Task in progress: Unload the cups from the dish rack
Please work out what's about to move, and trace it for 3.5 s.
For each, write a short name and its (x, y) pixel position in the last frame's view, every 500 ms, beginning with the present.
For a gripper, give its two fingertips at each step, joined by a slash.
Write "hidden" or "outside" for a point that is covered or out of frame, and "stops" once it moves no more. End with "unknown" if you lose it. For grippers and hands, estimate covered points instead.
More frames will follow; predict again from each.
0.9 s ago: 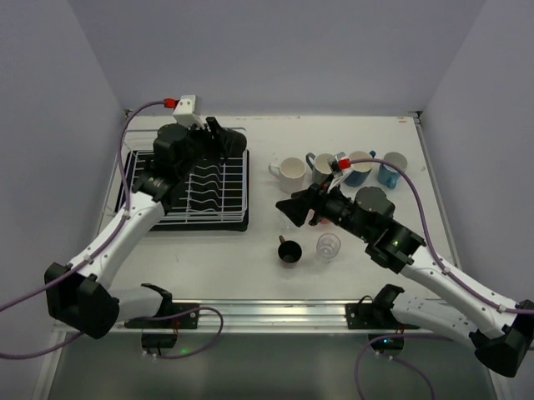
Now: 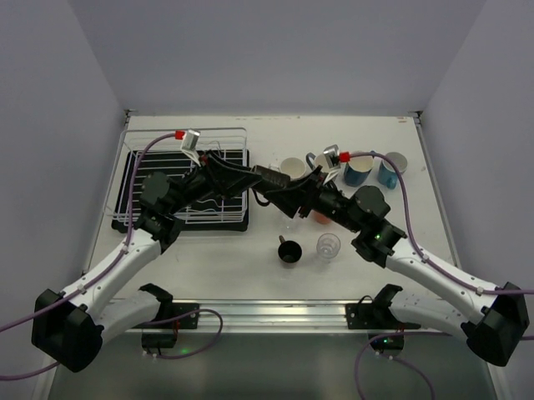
dark brown mug: (271, 182) (280, 187) (346, 197) (363, 204) (359, 209) stops
robot's left gripper: (259, 170)/(261, 175) (255, 171)/(263, 179) (213, 179)/(237, 192) (188, 194)/(216, 205) (190, 195)/(217, 206) (189, 195)/(217, 205) (189, 187)/(218, 197) (163, 169)/(195, 179)
robot's right gripper: (265, 194)/(271, 187) (275, 191)/(275, 190) (341, 193)/(342, 193) (354, 201)/(355, 201) (349, 208)/(350, 208) (345, 202)/(356, 204) (358, 179)/(385, 186) (392, 186)/(421, 186)

